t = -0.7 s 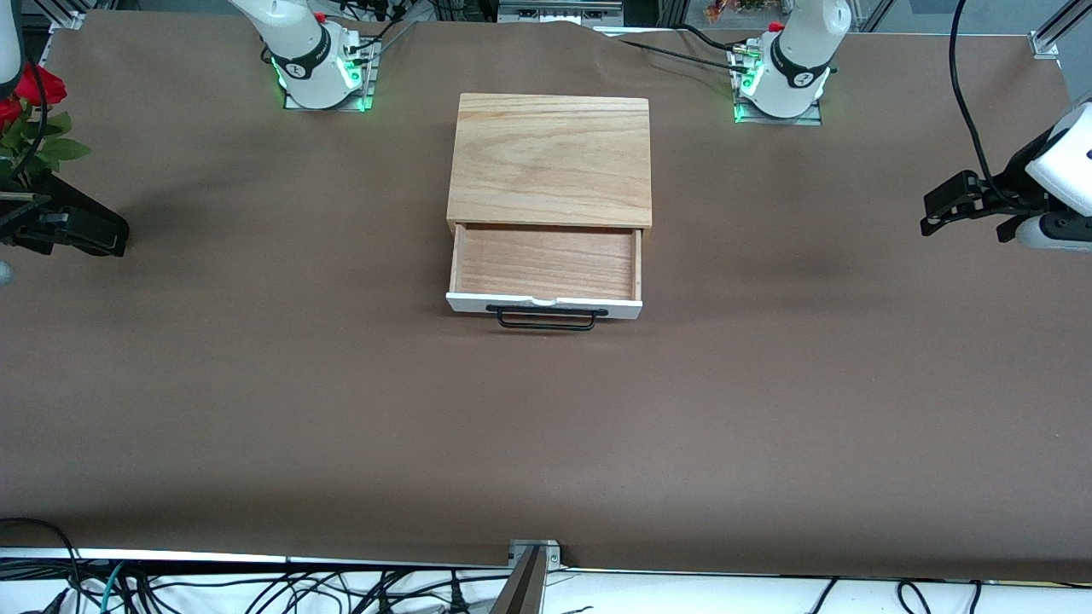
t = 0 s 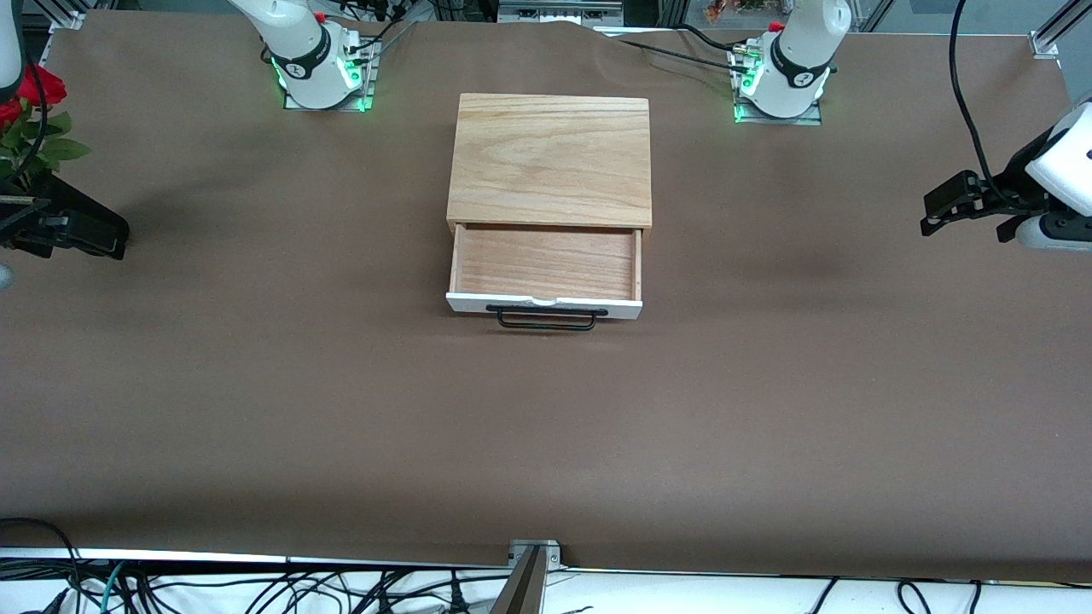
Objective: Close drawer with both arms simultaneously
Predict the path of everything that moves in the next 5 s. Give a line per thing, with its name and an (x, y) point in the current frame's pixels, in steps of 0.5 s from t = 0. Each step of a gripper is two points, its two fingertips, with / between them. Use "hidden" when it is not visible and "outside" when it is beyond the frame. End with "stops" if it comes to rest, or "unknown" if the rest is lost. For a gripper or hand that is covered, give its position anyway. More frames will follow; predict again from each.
robot's left gripper: (925, 229)/(996, 234) (925, 229)/(996, 234) (925, 228)/(996, 233) (920, 217)/(989, 222) (919, 216)/(989, 221) (917, 215)/(987, 221) (892, 216)/(959, 225) (849, 251)/(900, 259) (729, 269)/(774, 284) (647, 323)/(686, 329) (606, 323)/(645, 327)
robot's right gripper: (53, 253)/(119, 255) (52, 253)/(119, 255) (52, 253)/(119, 255) (52, 253)/(119, 255) (52, 253)/(119, 255) (57, 255)/(122, 257) (122, 279)/(182, 275) (208, 318)/(264, 308) (283, 355)/(335, 341) (329, 368)/(377, 356) (382, 360)/(429, 347)

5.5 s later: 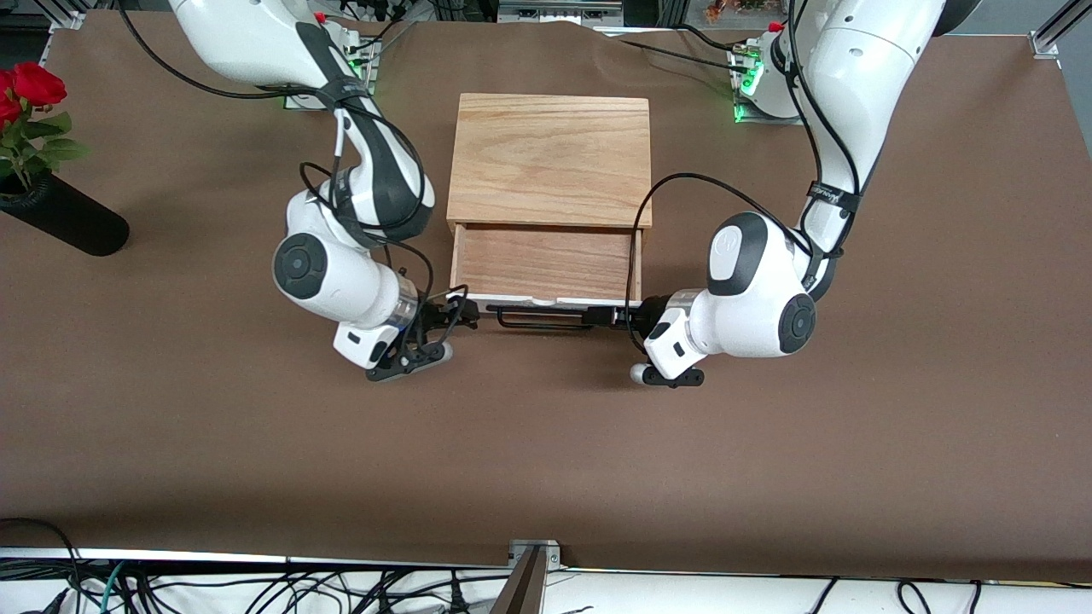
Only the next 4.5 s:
white-fronted wooden drawer: (546, 271) (546, 266) (546, 261) (547, 250) (547, 239) (548, 229) stops
robot's left gripper: (583, 317)/(623, 321) (585, 317)/(624, 322) (586, 306)/(625, 310) (589, 269)/(628, 275) (593, 240)/(633, 248) (594, 235)/(634, 245) (665, 279)/(708, 293) (751, 267)/(805, 291) (857, 254)/(927, 281) (886, 206)/(960, 209)
robot's right gripper: (428, 341)/(474, 325) (443, 325)/(488, 308) (443, 312)/(488, 296) (452, 281)/(496, 262) (444, 252)/(487, 233) (436, 247)/(479, 229) (417, 287)/(463, 271) (317, 336)/(368, 328) (168, 340)/(229, 341) (69, 300)/(138, 303)

